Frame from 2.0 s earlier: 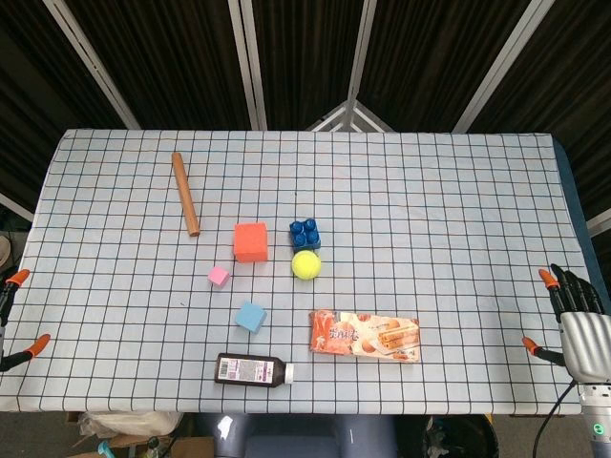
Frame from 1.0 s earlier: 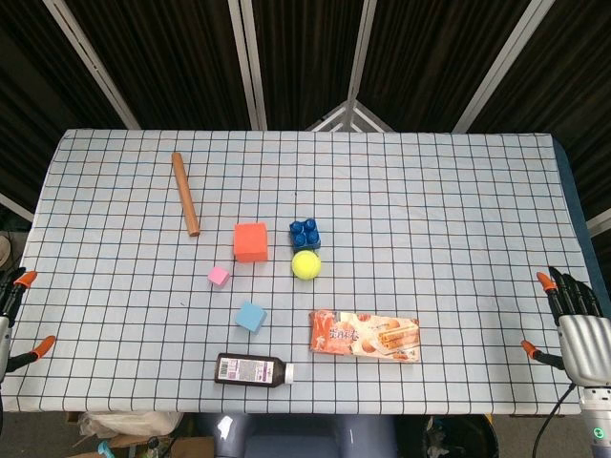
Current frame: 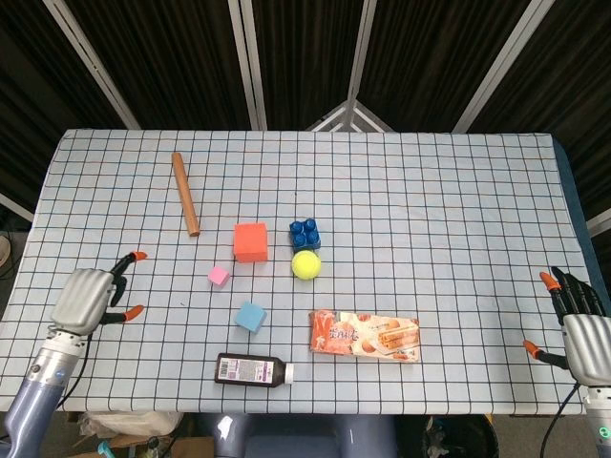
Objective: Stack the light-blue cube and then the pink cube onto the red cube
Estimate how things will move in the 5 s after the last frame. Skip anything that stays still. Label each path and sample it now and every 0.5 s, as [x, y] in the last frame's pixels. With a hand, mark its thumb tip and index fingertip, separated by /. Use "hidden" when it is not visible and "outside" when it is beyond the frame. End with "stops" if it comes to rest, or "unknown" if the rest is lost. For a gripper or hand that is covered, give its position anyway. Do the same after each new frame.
light-blue cube: [251, 317] [251, 317] [251, 317] [251, 317] [251, 317] [251, 317] [251, 317] [252, 316] [250, 313] [243, 287] [234, 248]
left robot hand: [142, 307]/[146, 256] [196, 316]/[212, 273] [220, 322]/[237, 283] [239, 325]/[254, 290] [240, 333]/[260, 298] [241, 331]/[260, 298] [242, 332]/[260, 302] [244, 329]/[260, 302] [242, 325]/[256, 299] [236, 300]/[247, 273] [229, 261]/[236, 232]

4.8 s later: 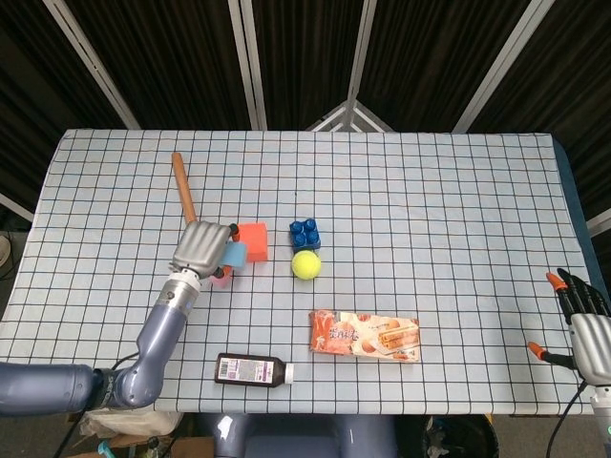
light-blue cube: [233, 255] [236, 237] [241, 225] [247, 230] stops
left robot hand: [228, 268]/[236, 239] [231, 251]/[237, 221] [236, 239]/[241, 208] [243, 243]/[247, 214] [243, 244]/[246, 216] [244, 244]/[248, 217] [244, 245]/[248, 217] [244, 245]/[247, 218] [246, 246]/[250, 217] [244, 247]/[248, 216] [241, 246]/[246, 204]

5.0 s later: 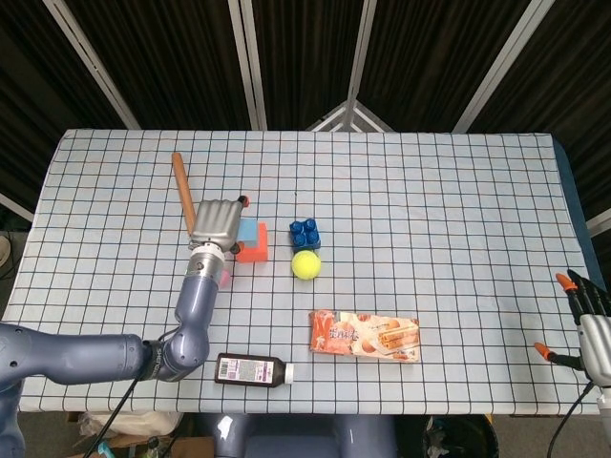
left robot hand: [241, 246]/[246, 204] [211, 261]/[221, 224] [202, 286]/[212, 258] [201, 289]/[212, 262] [201, 292]/[213, 266] [205, 291]/[218, 265] [208, 287]/[221, 264] stops
right robot hand: [536, 343]/[558, 275] [537, 343]/[560, 274] [538, 343]/[562, 274] [536, 344]/[559, 275] [534, 345]/[555, 276] [532, 345]/[553, 277] [532, 345]/[552, 276] [532, 344]/[553, 276] [530, 344]/[549, 276] [528, 344]/[545, 277] [526, 344]/[542, 277]

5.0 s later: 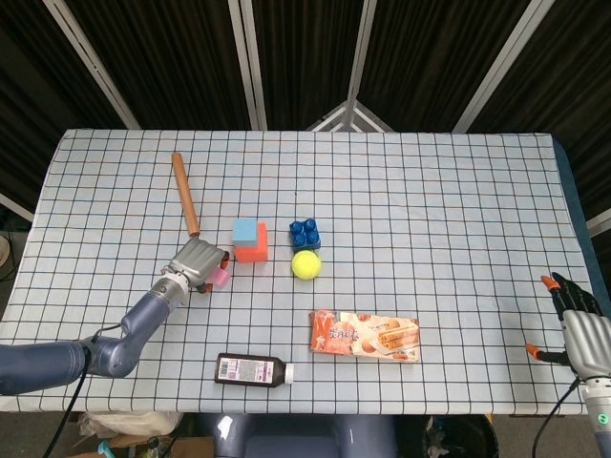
pink cube: [220, 278] [219, 277] [219, 277] [221, 280] [226, 240] [233, 226] [232, 223] [230, 222] [238, 224] [244, 224] [246, 225]
left robot hand: [211, 287]/[223, 267] [211, 285]/[222, 267] [211, 283]/[222, 266] [214, 286]/[225, 269] [221, 251]/[227, 228] [228, 238]/[235, 213] [227, 234]/[232, 210] [225, 234]/[228, 211] [234, 235]/[237, 212] [240, 236]/[242, 213] [243, 237]/[244, 214]
right robot hand: [526, 344]/[542, 277] [525, 345]/[542, 277] [525, 345]/[541, 278] [528, 345]/[546, 277] [531, 346]/[551, 278] stops

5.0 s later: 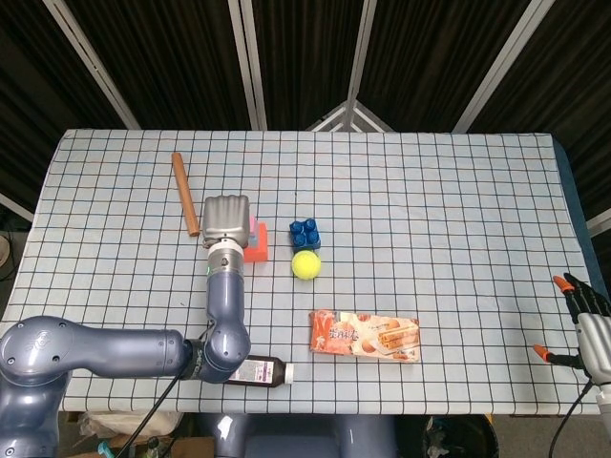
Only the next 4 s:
left robot hand: [243, 237]/[244, 214] [242, 237]/[243, 215] [238, 237]/[241, 215] [238, 238]/[241, 215] [237, 238]/[240, 216] [237, 240]/[242, 210] [233, 244]/[240, 203] [209, 260]/[218, 221] [121, 288]/[128, 230]
right robot hand: [535, 346]/[555, 278] [535, 346]/[555, 278] [533, 346]/[553, 278] [533, 347]/[552, 278] [533, 347]/[553, 278] [534, 347]/[553, 279] [532, 347]/[551, 279] [533, 347]/[552, 278] [527, 338]/[545, 269]

